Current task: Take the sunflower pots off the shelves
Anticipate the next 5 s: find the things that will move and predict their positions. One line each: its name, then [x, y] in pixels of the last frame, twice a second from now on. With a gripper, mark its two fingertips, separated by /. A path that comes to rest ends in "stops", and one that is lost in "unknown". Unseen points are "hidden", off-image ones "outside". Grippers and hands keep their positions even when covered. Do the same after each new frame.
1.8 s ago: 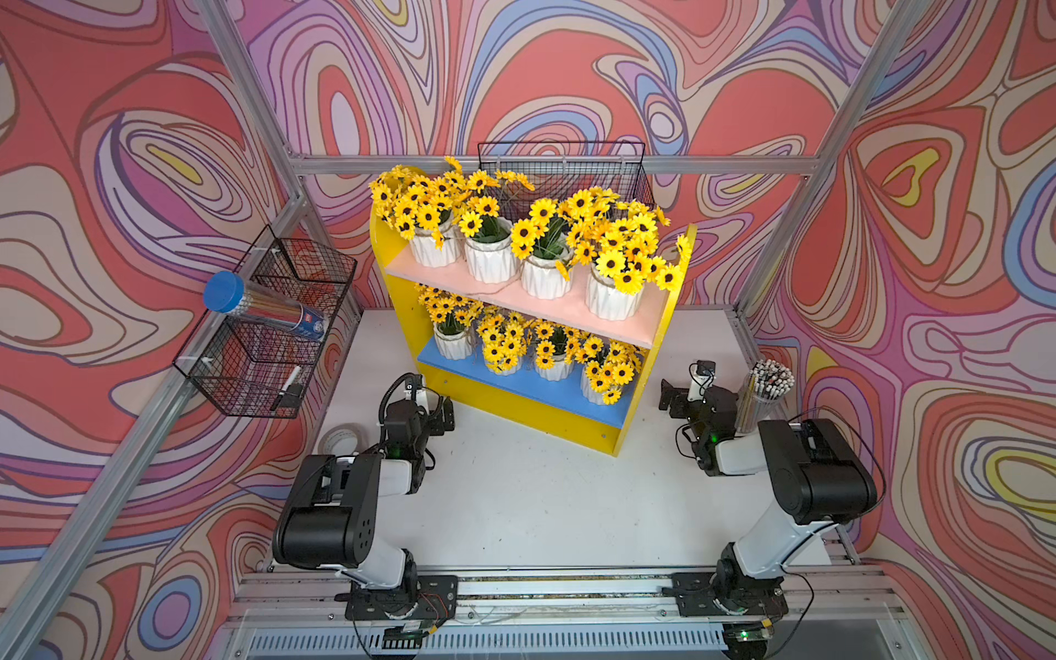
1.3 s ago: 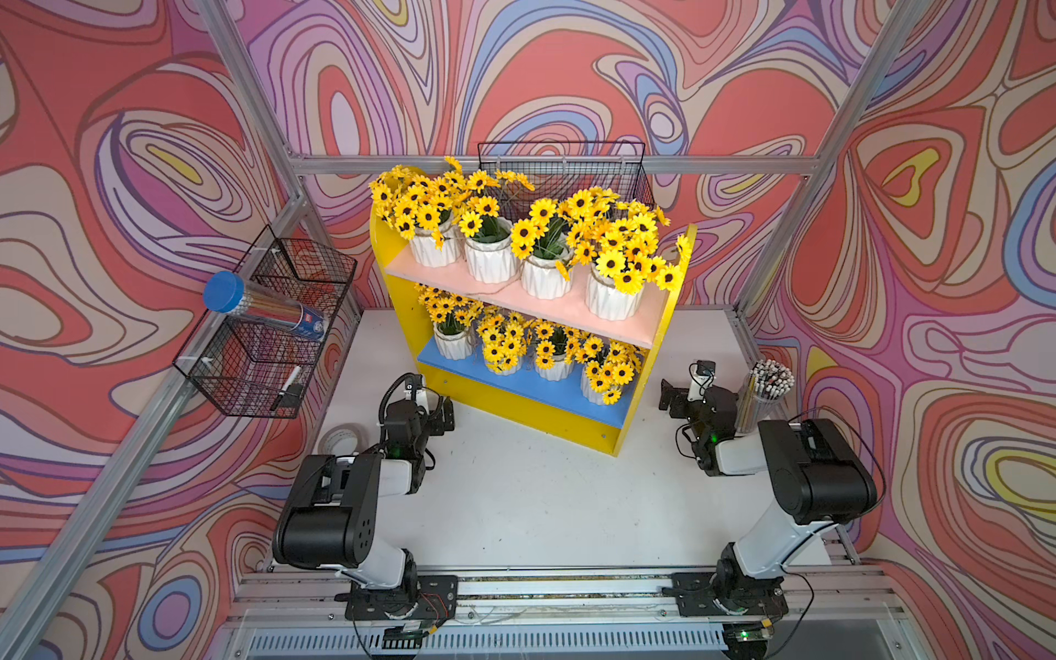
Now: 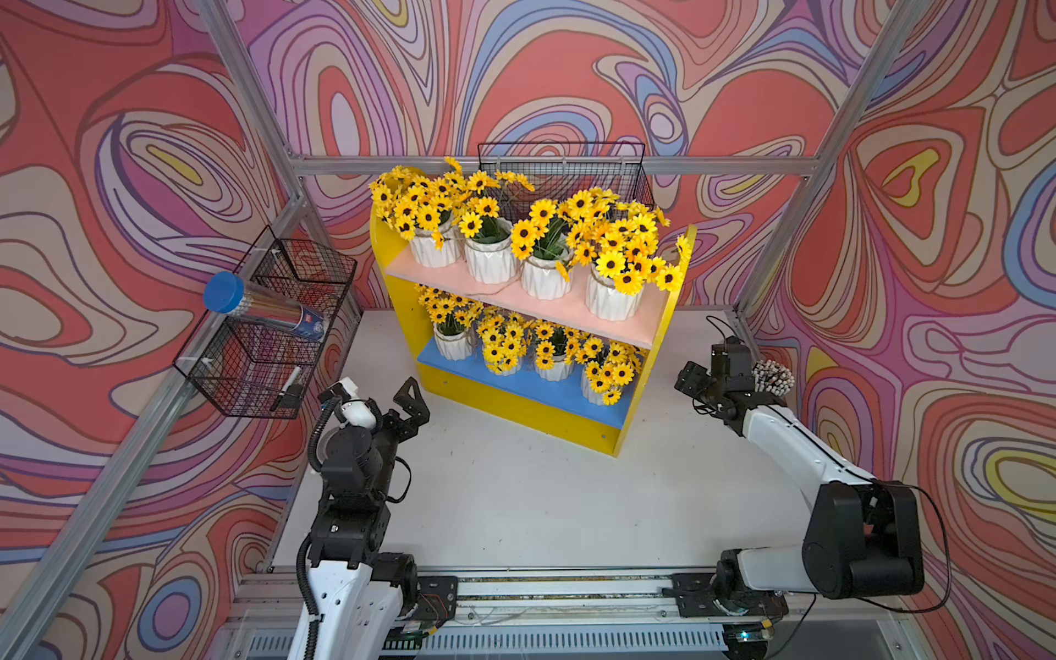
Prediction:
yellow shelf unit: [525, 322] [525, 322] [525, 322] [525, 321] [527, 316] [530, 306] [533, 298] stops
white sunflower pot: [624, 261] [624, 261] [624, 261] [624, 260] [627, 252] [629, 234] [629, 220] stops
white sunflower pot: [549, 246] [549, 246] [549, 246] [550, 246] [554, 243] [559, 234] [563, 227] stops
white sunflower pot: [556, 348] [556, 348] [556, 348] [556, 347] [558, 343] [560, 332] [561, 323] stops
white sunflower pot: [607, 370] [607, 370] [607, 370] [608, 369] [610, 361] [614, 344] [615, 328] stops
robot's left gripper: [374, 399]/[413, 379] [394, 427]/[428, 403] [407, 433]/[440, 411] [408, 433]/[441, 411] [410, 432]/[443, 411] [407, 429]/[441, 405] [399, 410]/[435, 385] [394, 402]/[433, 380] [402, 412]/[442, 395] [419, 407]/[456, 401] [421, 396]/[459, 392]
robot's right gripper: [680, 373]/[708, 386] [658, 403]/[684, 413] [617, 453]/[645, 458] [615, 431]/[639, 439] [618, 425]/[636, 431] [624, 405]/[643, 411] [630, 385]/[649, 391] [631, 382]/[652, 389] [642, 378]/[668, 385] [617, 386]/[657, 380] [593, 304]/[645, 292]

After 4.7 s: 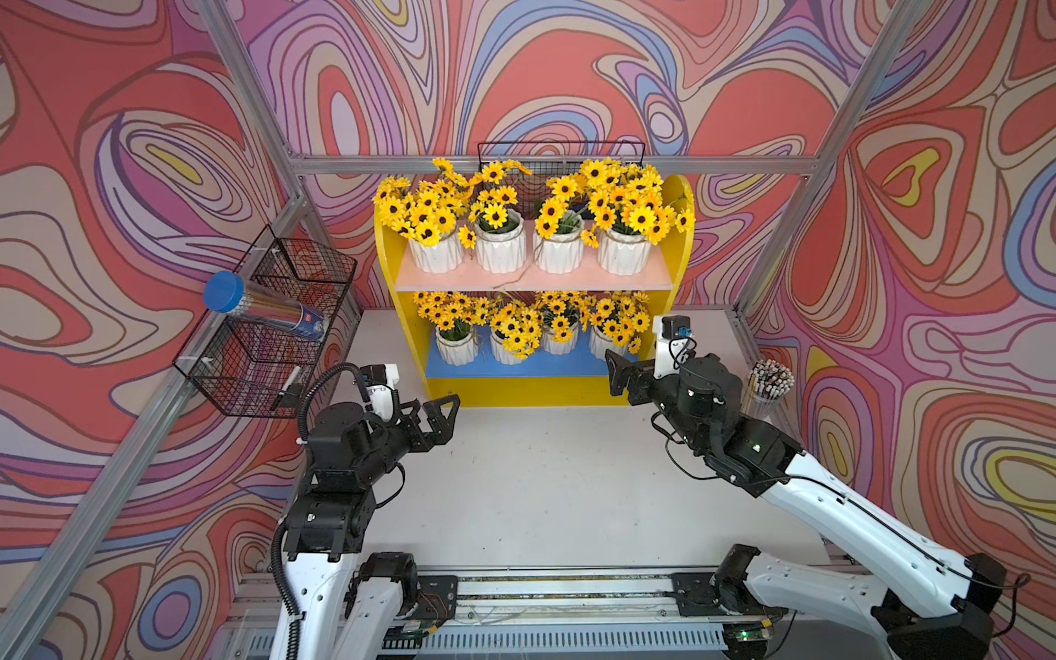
robot's right gripper: [607, 352]/[655, 344] [598, 279]/[652, 268] [615, 252]/[665, 244] [606, 247]/[653, 238] [601, 238]/[648, 230] [599, 235]/[645, 227] [598, 232]/[644, 225] [599, 231]/[643, 224] [599, 232]/[642, 224] [601, 242]/[644, 232] [603, 246]/[646, 234]

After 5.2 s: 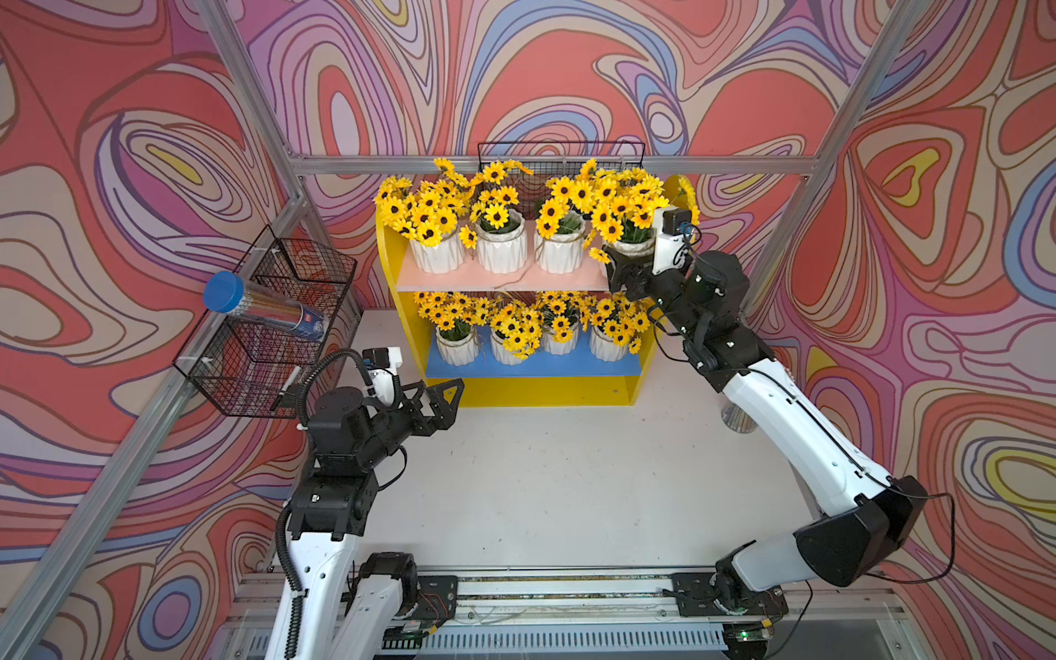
white sunflower pot: [632, 223] [660, 219] [645, 246] [639, 278] [650, 300] [598, 349] [517, 401] [483, 420] [461, 424] [449, 423] [447, 424]
robot's left gripper: [425, 384]/[462, 382] [428, 382]/[464, 380] [428, 381]/[464, 379] [430, 383]/[465, 380] [432, 384]/[466, 381] [428, 393]/[463, 388] [412, 418]/[449, 406] [391, 432]/[433, 416] [390, 446]/[432, 427] stops
robot's right gripper: [607, 246]/[651, 235] [630, 243]/[676, 232] [612, 272]/[657, 257] [613, 305]/[657, 285] [624, 328]/[666, 307] [575, 381]/[607, 355] [514, 430]/[541, 400] [478, 450]/[503, 422] [457, 448]/[482, 423] [440, 446]/[465, 420] [436, 450]/[461, 423]

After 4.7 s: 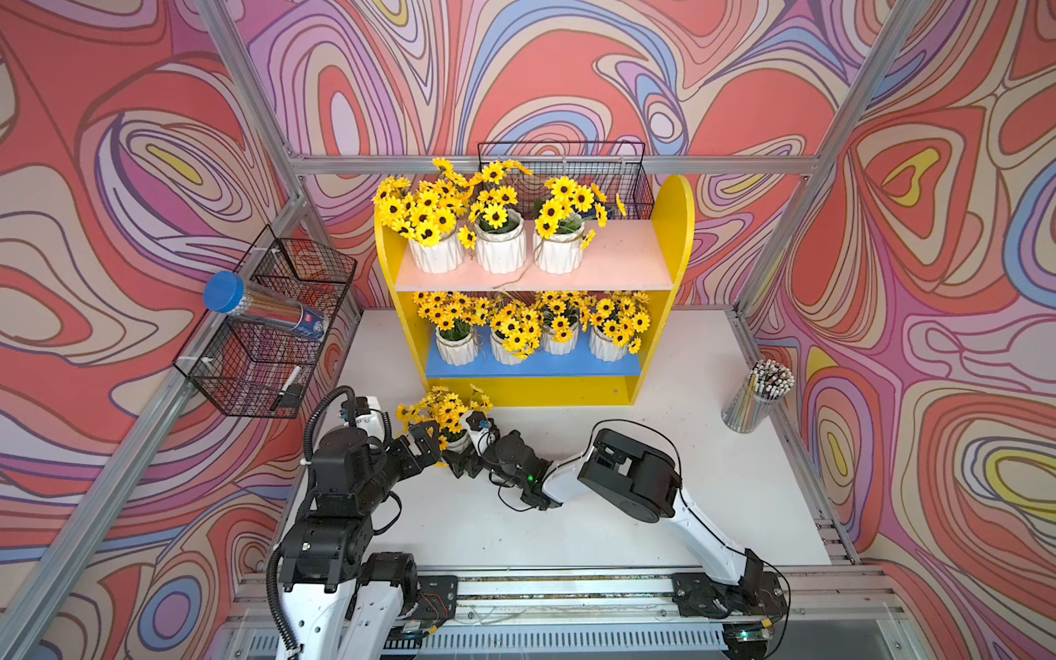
robot's left gripper: [395, 440]/[436, 423] [395, 440]/[436, 423] [397, 440]/[437, 424] [402, 439]/[442, 423] [407, 438]/[445, 423] [415, 421]/[451, 410] [450, 378]/[481, 374] [460, 357]/[496, 365] [457, 360]/[494, 369] stops
robot's right gripper: [438, 449]/[463, 423] [436, 451]/[462, 425] [441, 460]/[468, 431] [450, 469]/[476, 439] [476, 482]/[501, 455] [500, 457]/[531, 426] [525, 331]/[570, 306] [564, 256]/[612, 240] [547, 253]/[590, 237] [542, 235]/[586, 218] [532, 228]/[576, 210]

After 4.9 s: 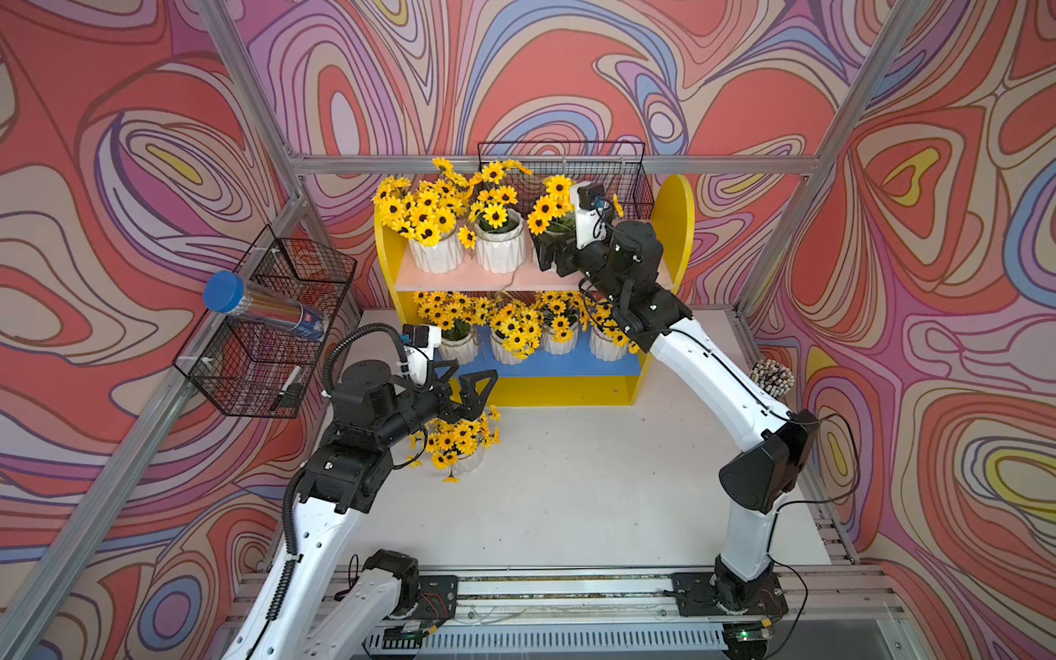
white sunflower pot: [563, 221] [564, 222] [566, 224] [571, 224] [575, 235] [565, 280] [558, 348] [557, 407] [540, 440] [523, 450] [516, 450]
robot's left gripper: [459, 363]/[496, 374] [458, 363]/[495, 373] [458, 363]/[495, 373] [456, 362]/[494, 372] [454, 358]/[492, 368] [448, 366]/[488, 377] [469, 403]/[500, 409] stops
robot's right gripper: [533, 227]/[576, 210] [536, 222]/[573, 208] [536, 223]/[573, 208] [544, 230]/[582, 213] [552, 232]/[590, 214] [535, 281]/[573, 251] [530, 357]/[563, 326] [537, 418]/[565, 392] [514, 452]/[540, 429] [497, 459]/[522, 435] [489, 453]/[516, 432]

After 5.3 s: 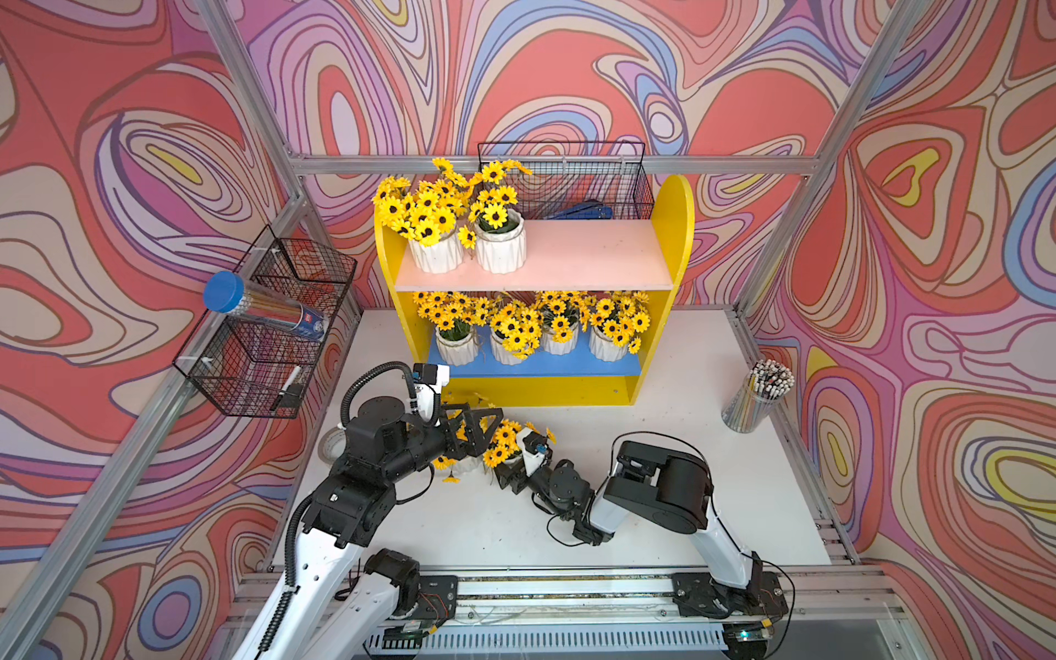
robot's left gripper: [470, 407]/[502, 412] [466, 409]/[499, 415] [465, 415]/[497, 420] [462, 415]/[496, 421] [459, 411]/[494, 419] [470, 396]/[504, 402] [454, 382]/[495, 394] [410, 367]/[453, 363] [424, 360]/[459, 352] [433, 358]/[464, 353] [435, 358]/[465, 353]
robot's right gripper: [489, 454]/[516, 433] [490, 473]/[522, 448] [494, 473]/[526, 449] [503, 492]/[532, 464] [529, 485]/[560, 457] [533, 418]/[576, 386] [531, 377]/[575, 347] [517, 306]/[559, 281] [499, 248]/[541, 225] [481, 256]/[520, 233] [478, 254]/[517, 228]

